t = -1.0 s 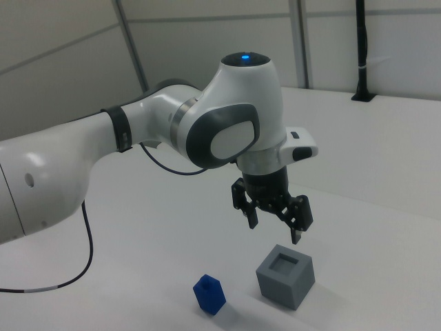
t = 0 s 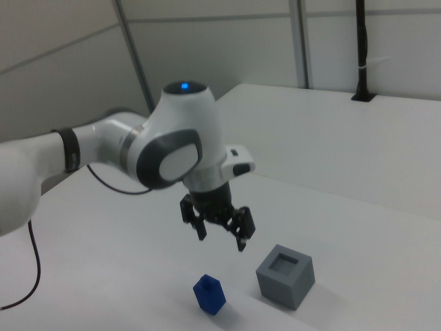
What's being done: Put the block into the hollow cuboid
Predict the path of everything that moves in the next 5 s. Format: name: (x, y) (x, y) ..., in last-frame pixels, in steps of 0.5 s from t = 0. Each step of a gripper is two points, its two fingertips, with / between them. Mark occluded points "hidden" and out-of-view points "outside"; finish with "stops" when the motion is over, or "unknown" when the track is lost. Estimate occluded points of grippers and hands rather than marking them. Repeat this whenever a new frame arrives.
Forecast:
blue block: (209, 294) (209, 294) (209, 294) (210, 293) (211, 291) (231, 272) (257, 248) (272, 241) (280, 248) (280, 253) (279, 257)
gripper: (242, 248)/(206, 239) (227, 277)/(191, 267) (224, 287)/(189, 278) (224, 293)/(191, 284) (217, 293)/(199, 289) (225, 276)/(207, 272) (258, 237)/(240, 233) (285, 250)/(266, 245) (288, 251)/(268, 246) (287, 255)/(267, 250) (283, 260)/(264, 255)

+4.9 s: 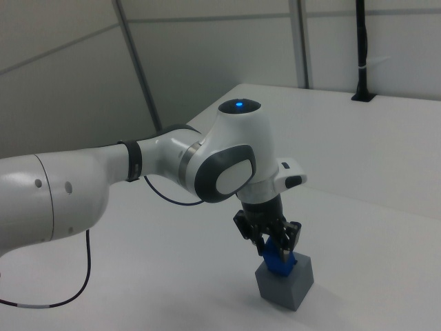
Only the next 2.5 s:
gripper: (285, 259)/(265, 254) (284, 261)/(262, 255) (292, 256)/(255, 246) (297, 238)/(261, 228) (305, 236)/(268, 224) (307, 236)/(269, 224)

